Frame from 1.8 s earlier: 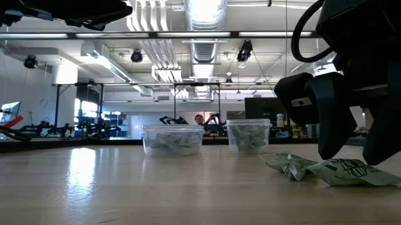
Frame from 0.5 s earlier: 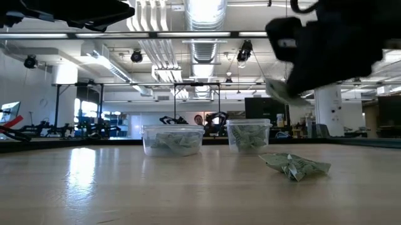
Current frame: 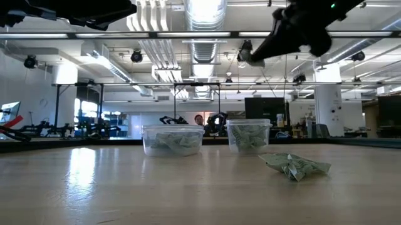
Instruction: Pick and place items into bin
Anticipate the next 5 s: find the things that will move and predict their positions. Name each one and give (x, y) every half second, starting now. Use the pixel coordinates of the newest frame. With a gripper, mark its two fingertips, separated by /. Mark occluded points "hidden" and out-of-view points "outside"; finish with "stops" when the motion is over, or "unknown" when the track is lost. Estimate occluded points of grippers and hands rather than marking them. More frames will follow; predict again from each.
green printed packet: (252, 58) (245, 117) (246, 120) (246, 121) (246, 125) (247, 129) stops
robot's left gripper: (136, 10)/(132, 7) (136, 9)/(132, 6) (136, 9)/(132, 7) (135, 11)/(131, 8) (135, 11)/(131, 9) (135, 13)/(131, 10) (115, 3)/outside (124, 24)/(111, 18) (114, 68)/(98, 56) (7, 45)/outside outside
robot's right gripper: (254, 58)/(254, 58) (248, 113)/(248, 113) (247, 117)/(247, 117) (247, 119)/(247, 119) (247, 113)/(245, 109) (258, 87)/(256, 85) (284, 85)/(280, 84) stops

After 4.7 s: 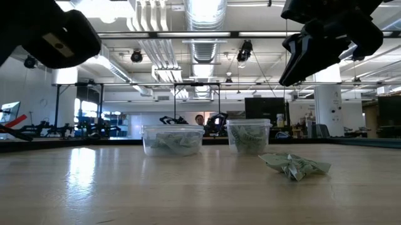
green printed packet: hidden hidden hidden hidden hidden hidden (90, 106) (171, 109) (172, 130) (172, 134) (172, 137)
robot's left gripper: outside outside outside outside outside outside (128, 85)/(127, 86) (174, 101)/(174, 102) (173, 125)/(173, 126) (174, 124)/(172, 127) (184, 89)/(181, 94)
robot's right gripper: (285, 85)/(283, 84) (285, 85)/(282, 84) (285, 85)/(282, 85) (285, 85)/(283, 85) (286, 86)/(283, 86) (286, 87)/(283, 86) (286, 87)/(284, 87) (287, 88)/(284, 88) (291, 95)/(288, 94) (290, 94)/(287, 94) (283, 92)/(280, 91)

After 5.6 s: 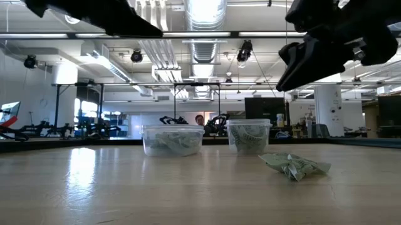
green printed packet: (301, 165) (301, 165) (299, 165) (298, 164) (297, 164) (295, 163) (293, 162) (292, 161) (291, 153) (274, 129) (258, 106)
green printed packet: (288, 166) (288, 166) (288, 145) (288, 144) (290, 162) (290, 166) stops
robot's left gripper: (162, 37)/(161, 36) (148, 22)/(145, 18) stops
robot's right gripper: (283, 91)/(279, 91) (300, 100)/(290, 103) (281, 144)/(271, 144) (290, 158)/(280, 158) (283, 152)/(273, 153) (292, 157)/(283, 158) (282, 164)/(273, 163) (280, 166)/(274, 165) (276, 156)/(276, 156) (253, 90)/(253, 90) (245, 91)/(245, 91)

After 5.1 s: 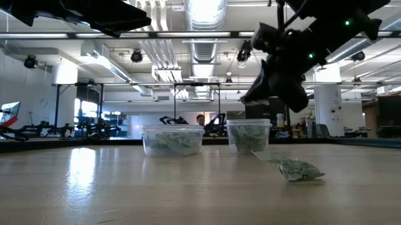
green printed packet: (254, 102) (253, 108) (252, 111) (252, 113) (251, 122) (250, 129) (250, 130) (249, 131) hidden hidden (249, 131)
green printed packet: (290, 166) (290, 166) (290, 166) (290, 166) (290, 166) (290, 166) (290, 166) (290, 166) (285, 166) (272, 148) (255, 108)
robot's right gripper: (246, 97)/(246, 97) (242, 105)/(242, 105) (242, 107)/(242, 107) (243, 111)/(243, 111) (242, 112)/(241, 110) (240, 97)/(239, 94) (269, 82)/(258, 83) (268, 113)/(253, 116) (280, 174)/(255, 175) (278, 172)/(272, 172) (256, 121)/(256, 121)

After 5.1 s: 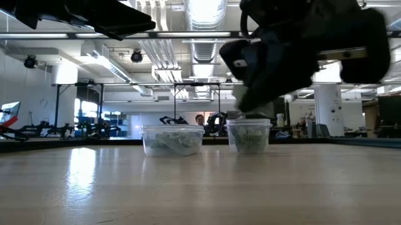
green printed packet: (252, 100) (241, 105) (248, 114) (250, 117) stops
robot's left gripper: (154, 26)/(151, 22) (154, 26)/(151, 22) (154, 26)/(151, 22) (154, 26)/(151, 22) (155, 22)/(152, 18) (155, 25)/(153, 23) (149, 21)/(147, 19) (134, 30)/(133, 29) (130, 34)/(128, 32) (126, 42)/(125, 39) (121, 44)/(119, 42)
robot's right gripper: (244, 111)/(244, 111) (233, 107)/(233, 107) (238, 112)/(238, 112) (247, 107)/(247, 101) (255, 71)/(254, 67) (284, 36)/(282, 36) (315, 17)/(311, 20) (329, 16)/(324, 20) (316, 43)/(313, 46) (317, 49)/(313, 51) (320, 48)/(316, 50)

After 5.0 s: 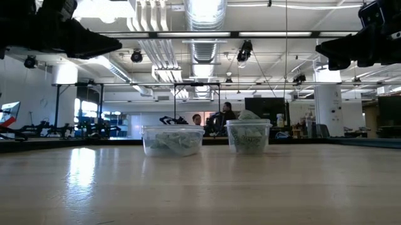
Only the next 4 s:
robot's left gripper: (121, 44)/(119, 42) (100, 36)/(93, 33) (100, 41)/(94, 39) (100, 59)/(93, 58) (102, 68)/(97, 67) (105, 68)/(101, 68) (106, 73)/(103, 72) stops
robot's right gripper: (320, 48)/(316, 50) (320, 48)/(316, 50) (320, 51)/(316, 53) (322, 61)/(318, 62) (318, 62)/(315, 63) (312, 65)/(310, 66) (311, 67)/(309, 68) (315, 70)/(312, 71) (315, 72)/(312, 74)

